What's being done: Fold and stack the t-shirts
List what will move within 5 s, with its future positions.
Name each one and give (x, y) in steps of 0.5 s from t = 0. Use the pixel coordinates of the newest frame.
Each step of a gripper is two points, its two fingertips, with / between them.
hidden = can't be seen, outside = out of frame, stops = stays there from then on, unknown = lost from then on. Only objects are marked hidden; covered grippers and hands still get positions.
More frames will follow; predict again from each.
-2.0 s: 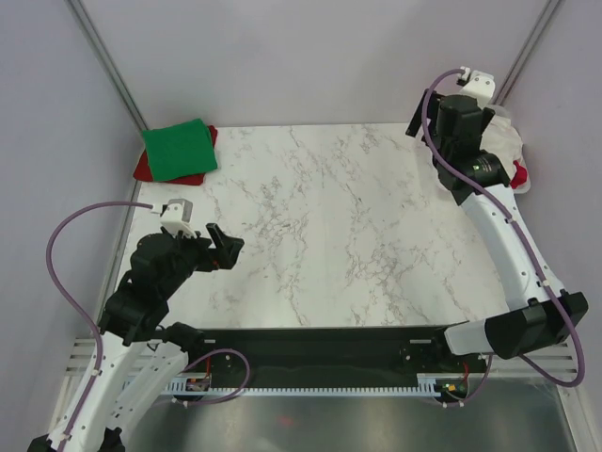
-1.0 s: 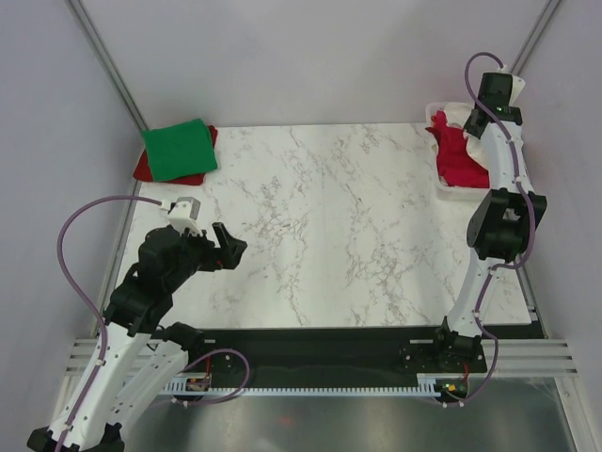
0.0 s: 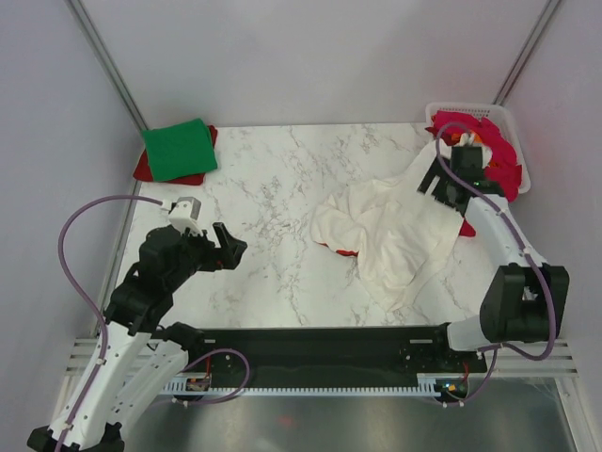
white t-shirt with red print: (399, 223) (402, 219) (404, 217) (404, 217) (387, 215) (347, 216) (329, 217) stops
crimson t-shirt: (491, 179) (491, 179) (491, 179) (491, 179) (487, 180) (477, 185) (472, 189) (470, 185) (475, 162) (482, 119) (478, 134)
robot's right gripper: (425, 187)/(454, 202) (378, 234)/(406, 243) (385, 254)/(413, 265) (391, 269)/(411, 277) (353, 224)/(353, 224) (251, 229)/(284, 222) (414, 185)/(445, 198) (469, 165)/(496, 183) (493, 133)/(493, 133) (509, 82)/(521, 92) (454, 114)/(482, 131)

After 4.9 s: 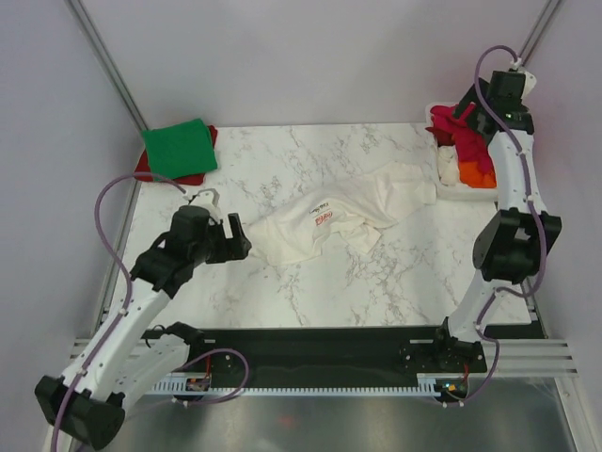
white t-shirt with red print: (332, 216) (332, 216) (332, 216) (332, 216) (344, 220) (361, 229) (365, 237) (365, 237) (365, 237) (365, 237) (325, 204)
robot's left gripper: (221, 247)/(250, 244) (261, 248)/(291, 248) (180, 235)/(212, 223) (177, 246)/(210, 234) (171, 247)/(204, 235) (189, 245)/(218, 235) (260, 245)/(286, 241) (284, 229)/(307, 223) (295, 228)/(310, 223) (310, 232)/(310, 232) (259, 170)/(259, 170)
robot's right gripper: (460, 114)/(488, 131) (360, 211)/(389, 216) (247, 235)/(272, 229) (242, 254)/(245, 252) (266, 157)/(266, 157) (397, 240)/(397, 240) (417, 245)/(417, 245) (402, 254)/(402, 254) (397, 253)/(397, 253) (397, 253)/(397, 253) (405, 199)/(405, 199)

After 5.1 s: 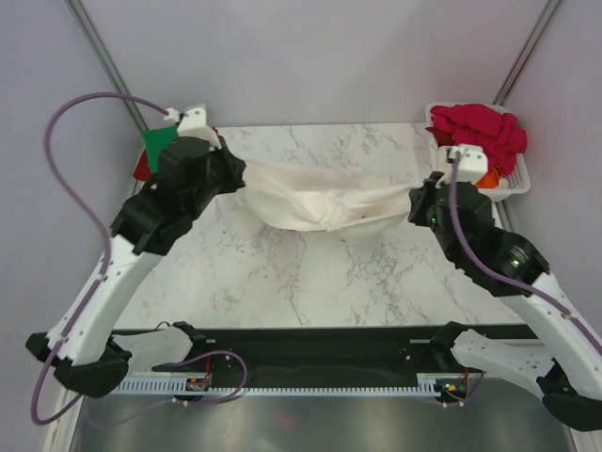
white t-shirt with red print: (318, 199) (313, 221) (317, 234) (311, 241) (315, 240) (317, 240) (337, 248) (350, 254) (350, 254) (350, 254) (344, 251)
robot's left gripper: (242, 163)/(242, 163) (141, 164)/(141, 164) (185, 143)/(186, 143) (213, 176)/(241, 168) (207, 203)/(237, 195) (240, 216)/(266, 209) (288, 253)/(316, 254) (254, 214)/(284, 207) (238, 206)/(266, 198) (236, 210)/(262, 203) (246, 197)/(246, 197)
robot's right gripper: (413, 191)/(413, 191) (499, 195)/(499, 195) (459, 121)/(459, 121) (385, 152)/(414, 150) (361, 154)/(392, 156) (349, 193)/(374, 199) (404, 210)/(430, 225) (392, 171)/(419, 182) (373, 145)/(398, 153) (370, 164)/(391, 168) (383, 171)/(383, 171)

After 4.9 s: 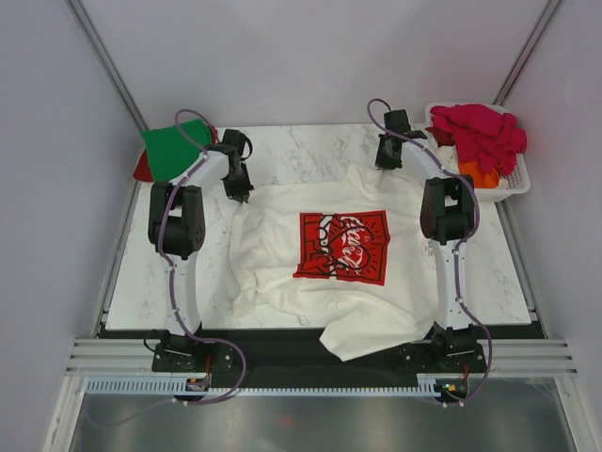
white t-shirt with red print: (346, 254) (332, 238) (325, 230) (326, 228) (327, 227) (329, 226) stops
robot's left gripper: (246, 202)/(246, 202) (229, 146)/(230, 146) (220, 187)/(247, 181) (226, 233)/(252, 224) (236, 240)/(259, 228) (236, 268)/(259, 254) (227, 233)/(253, 219) (220, 244)/(247, 234) (217, 260)/(244, 250) (212, 264)/(240, 252) (223, 292)/(253, 280)
robot's right gripper: (381, 168)/(381, 168) (392, 117)/(401, 120) (370, 156)/(396, 162) (347, 147)/(373, 153) (337, 146)/(360, 153) (343, 131)/(363, 140) (349, 130)/(372, 139) (348, 261)/(377, 266) (371, 331)/(398, 337) (383, 327)/(383, 327) (402, 293)/(402, 293)

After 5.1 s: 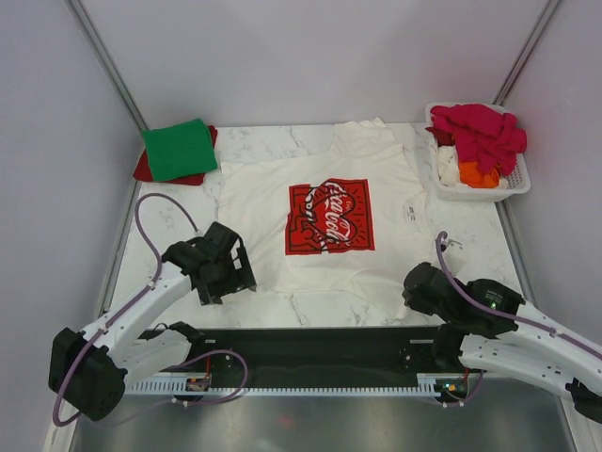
white t-shirt with red print: (331, 222) (334, 225) (335, 226) (335, 226) (334, 226) (333, 214) (333, 205) (334, 201) stops
robot's left gripper: (222, 300)/(252, 288) (216, 313)/(247, 302) (229, 313)/(250, 303) (238, 304)/(238, 304) (240, 283)/(240, 283) (225, 252)/(225, 252) (228, 229)/(228, 229) (230, 218)/(230, 218) (207, 220)/(231, 214) (205, 240)/(232, 233) (208, 244)/(234, 237)
robot's right gripper: (405, 294)/(405, 294) (425, 278)/(425, 278) (426, 282)/(426, 282) (425, 286)/(425, 286) (414, 294)/(414, 294) (407, 233)/(407, 233) (410, 200)/(410, 200) (406, 197)/(406, 197) (400, 177)/(429, 184) (384, 213)/(405, 222) (386, 224)/(389, 225)

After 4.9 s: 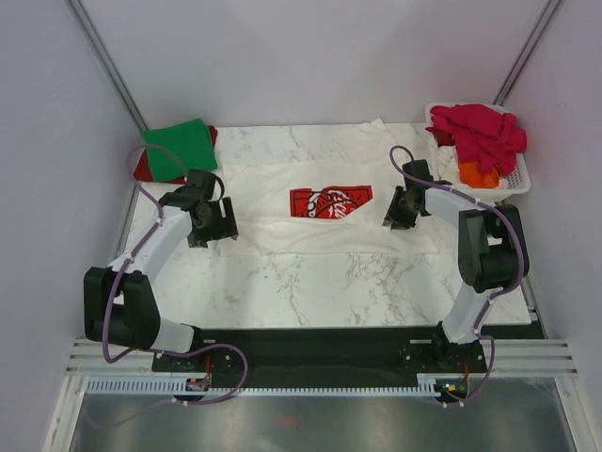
white t-shirt with red print: (333, 200) (333, 199) (333, 199) (333, 199) (333, 199) (333, 199) (327, 204) (321, 210) (321, 210) (331, 209) (337, 211)
robot's left gripper: (207, 244)/(234, 237) (208, 243)/(234, 237) (207, 243)/(234, 236) (213, 253)/(241, 245) (217, 263)/(241, 252) (220, 253)/(232, 248) (222, 248)/(222, 248) (204, 272)/(227, 255) (225, 243)/(243, 232) (224, 252)/(242, 241) (219, 239)/(240, 228)
robot's right gripper: (384, 223)/(391, 227) (380, 203)/(380, 203) (352, 164)/(377, 171) (375, 206)/(402, 212) (387, 226)/(414, 234) (392, 243)/(418, 252) (396, 236)/(422, 248) (402, 247)/(429, 260) (362, 198)/(386, 207) (387, 205)/(408, 221) (371, 220)/(397, 231)

